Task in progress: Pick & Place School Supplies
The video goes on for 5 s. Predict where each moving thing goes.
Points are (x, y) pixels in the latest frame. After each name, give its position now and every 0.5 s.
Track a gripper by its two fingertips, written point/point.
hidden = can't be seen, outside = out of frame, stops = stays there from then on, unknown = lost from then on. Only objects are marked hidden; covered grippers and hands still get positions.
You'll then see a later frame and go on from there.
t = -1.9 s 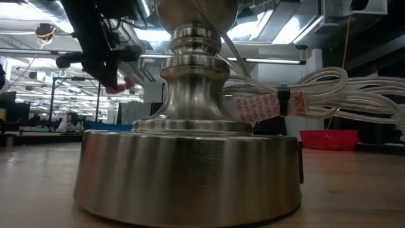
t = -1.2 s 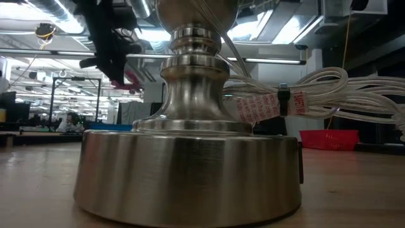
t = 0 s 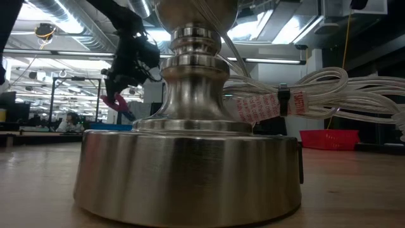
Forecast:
pink-handled scissors: (118, 107) (119, 111) (119, 115) (111, 121) (106, 124) stops
robot's left gripper: (110, 102)/(111, 102) (111, 107)/(111, 107) (115, 110)/(115, 111) (115, 110)/(116, 111) (132, 94)/(135, 92) (128, 89)/(130, 84) (160, 84)/(163, 76) (173, 118)/(182, 106) (179, 125)/(188, 113) (182, 141)/(192, 131) (186, 143)/(196, 132)

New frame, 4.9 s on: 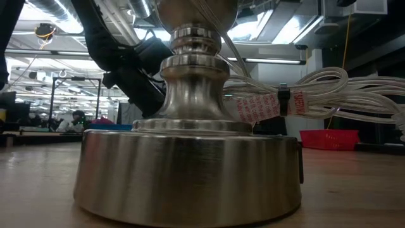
pink-handled scissors: hidden hidden hidden hidden (159, 96) (132, 94) (121, 125) hidden hidden hidden hidden
robot's left gripper: (184, 144)/(195, 134) (191, 138)/(200, 127) (193, 135)/(197, 131) (203, 109)/(206, 104) (154, 89)/(158, 86) (120, 77)/(123, 75) (111, 77)/(111, 77) (131, 89)/(134, 87) (108, 120)/(123, 113) (109, 118)/(123, 113) (100, 120)/(115, 118)

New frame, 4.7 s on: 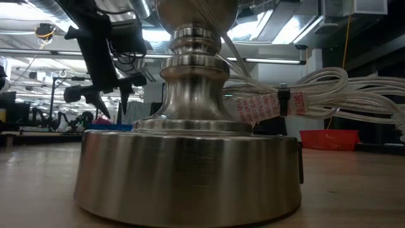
pink-handled scissors: hidden hidden hidden hidden hidden hidden (110, 91) (113, 100) (117, 111) (117, 116) (116, 124)
robot's left gripper: (111, 116)/(125, 113) (94, 118)/(108, 118) (99, 129)/(113, 129) (99, 142)/(113, 143) (107, 143)/(111, 143) (127, 104)/(130, 102) (116, 87)/(118, 86) (121, 99)/(123, 98) (121, 107)/(124, 106) (121, 108)/(127, 106) (138, 95)/(144, 92)

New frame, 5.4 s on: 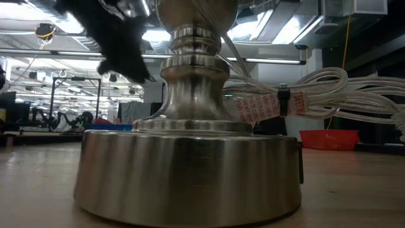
robot's left gripper: (145, 82)/(149, 78) (100, 37)/(101, 28) (102, 8)/outside outside (85, 12)/(88, 7) (86, 10)/(89, 5) (90, 5)/outside (91, 6)/(94, 1) (91, 5)/outside (91, 5)/(95, 0) outside
robot's right gripper: outside outside (299, 60)/(319, 78) (274, 104)/(293, 118) (251, 116)/(269, 132) (254, 135)/(273, 148) (258, 139)/(276, 150) (260, 141)/(278, 151) (274, 148)/(286, 153) (268, 103)/(271, 105) outside

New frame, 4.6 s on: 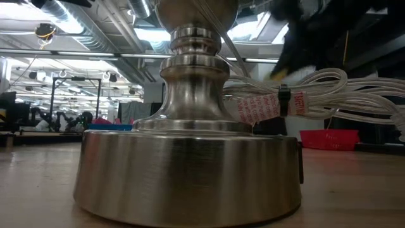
yellow marker: (279, 75) hidden hidden hidden hidden hidden hidden hidden hidden (335, 141) (335, 141)
robot's left gripper: (91, 5)/outside outside outside outside outside outside outside outside outside outside outside
robot's right gripper: (272, 77)/(274, 79) outside outside outside outside outside outside outside outside outside outside/(298, 3)

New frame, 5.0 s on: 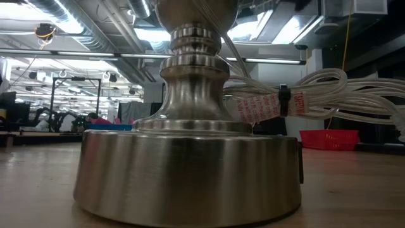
robot's right gripper: outside/(298, 3) (273, 55)/(274, 71) (265, 105)/(266, 117) (238, 107)/(241, 120) (236, 109)/(242, 125) (230, 117)/(239, 127) (230, 141)/(241, 149) (222, 131)/(233, 140) (223, 135)/(235, 143) (225, 142)/(238, 150) (232, 147)/(246, 157)

